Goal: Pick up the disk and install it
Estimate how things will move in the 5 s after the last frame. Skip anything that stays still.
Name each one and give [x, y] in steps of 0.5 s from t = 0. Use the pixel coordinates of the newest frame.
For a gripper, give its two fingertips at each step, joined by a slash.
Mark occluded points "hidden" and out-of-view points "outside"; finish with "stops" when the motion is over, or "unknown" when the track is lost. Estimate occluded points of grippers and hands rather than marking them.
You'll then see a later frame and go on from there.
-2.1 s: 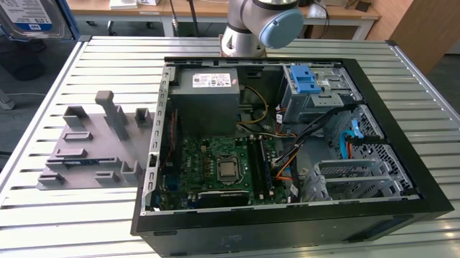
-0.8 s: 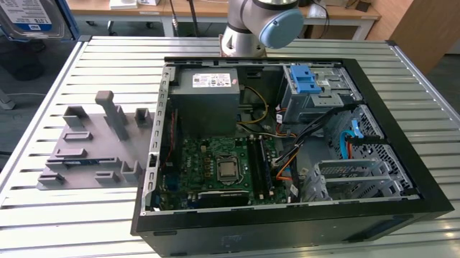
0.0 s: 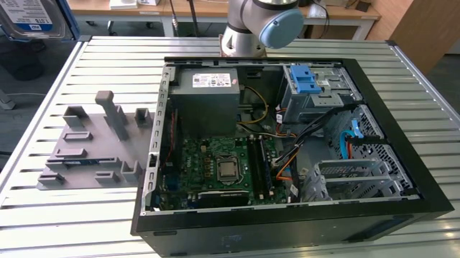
hard drive in blue caddy: [24, 0] [25, 0] [26, 0] [27, 0] [28, 0] [29, 0] [30, 0] [31, 0] stops

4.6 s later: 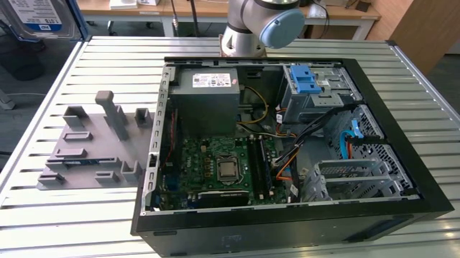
hard drive in blue caddy: [34, 0] [34, 0] [35, 0] [36, 0] [37, 0] [37, 0] [38, 0] [39, 0] [41, 0] [43, 0] [47, 0]

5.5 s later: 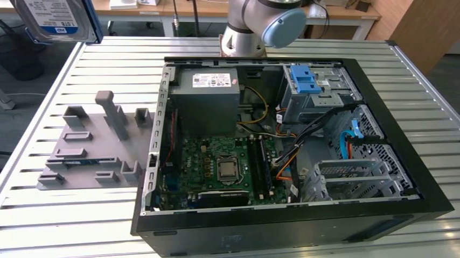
hard drive in blue caddy: [50, 0] [51, 0] [53, 0] [55, 0] [56, 0] [58, 0] [59, 0] [61, 0] [64, 0] [67, 0] [70, 0]

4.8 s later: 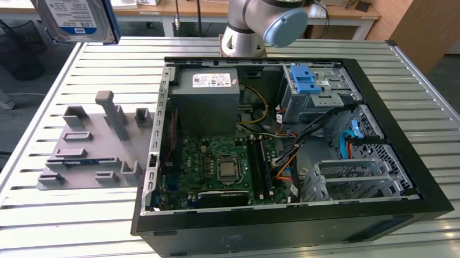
hard drive in blue caddy: [69, 0] [71, 0] [73, 0] [75, 0] [76, 0] [78, 0] [82, 0] [87, 0] [92, 0] [96, 0] [99, 1]

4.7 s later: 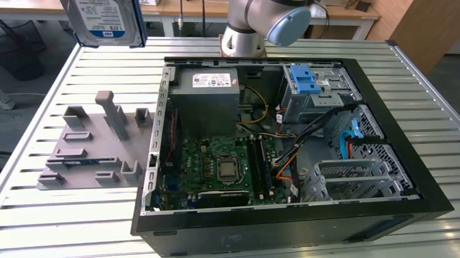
hard drive in blue caddy: [98, 0] [99, 1] [100, 2] [101, 3] [101, 3] [102, 3] [108, 3] [110, 7] [109, 11] stops

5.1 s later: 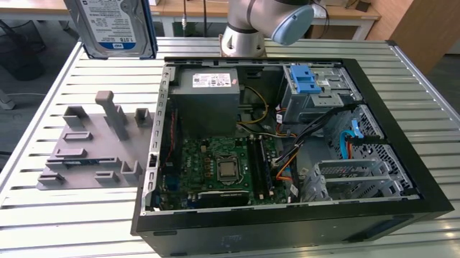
hard drive in blue caddy: [109, 11] [109, 11] [115, 11] [126, 11] [129, 17] [133, 23] [137, 29] [146, 33] [159, 36] [173, 40] [186, 43]
robot gripper: outside outside outside outside outside outside [101, 7]/[105, 1] [110, 10]/[114, 4] [125, 15]/[129, 8] [140, 20]/[143, 12] [155, 25]/[158, 16]

